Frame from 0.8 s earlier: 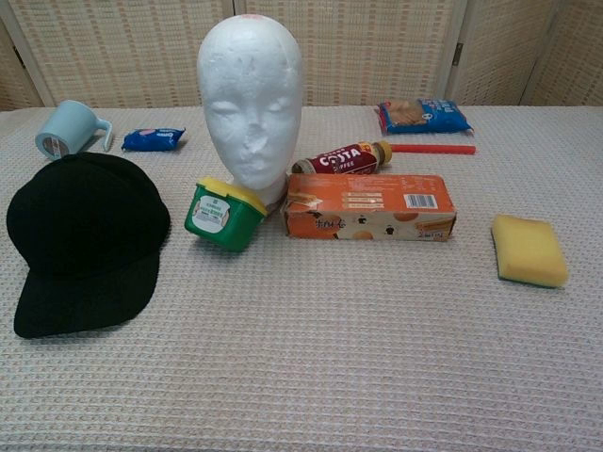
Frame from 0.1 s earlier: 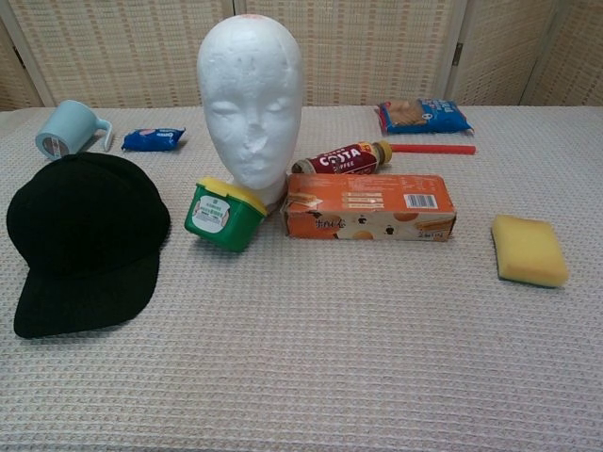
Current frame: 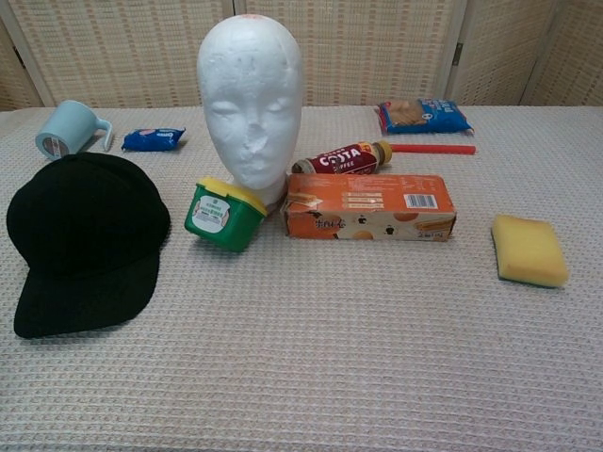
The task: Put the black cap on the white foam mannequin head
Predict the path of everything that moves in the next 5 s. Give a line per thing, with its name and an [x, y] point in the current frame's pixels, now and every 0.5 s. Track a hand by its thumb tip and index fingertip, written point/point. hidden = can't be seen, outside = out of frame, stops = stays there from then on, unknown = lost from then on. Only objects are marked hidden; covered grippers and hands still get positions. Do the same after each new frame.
black baseball cap: [89, 242] [89, 242] [89, 242] [89, 240] [89, 236] [90, 229] [88, 210] [77, 177] [64, 128] [92, 71] [167, 8]
five-fingered robot hand: outside outside [93, 360]/[104, 328] [94, 339]/[108, 313] [86, 328]/[100, 307] [75, 311]/[88, 295] [51, 281]/[65, 266] [32, 263]/[44, 248] outside outside outside

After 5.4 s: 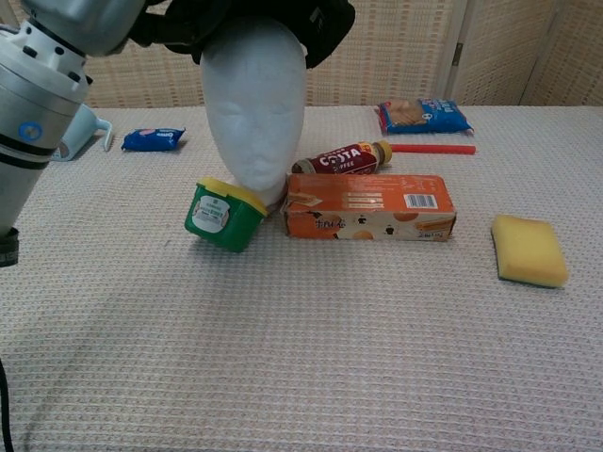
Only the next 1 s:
black baseball cap: [260, 5] [253, 46] [248, 61]
five-fingered robot hand: [217, 28]/[224, 9] [219, 80]/[225, 59] [152, 128]/[146, 30]

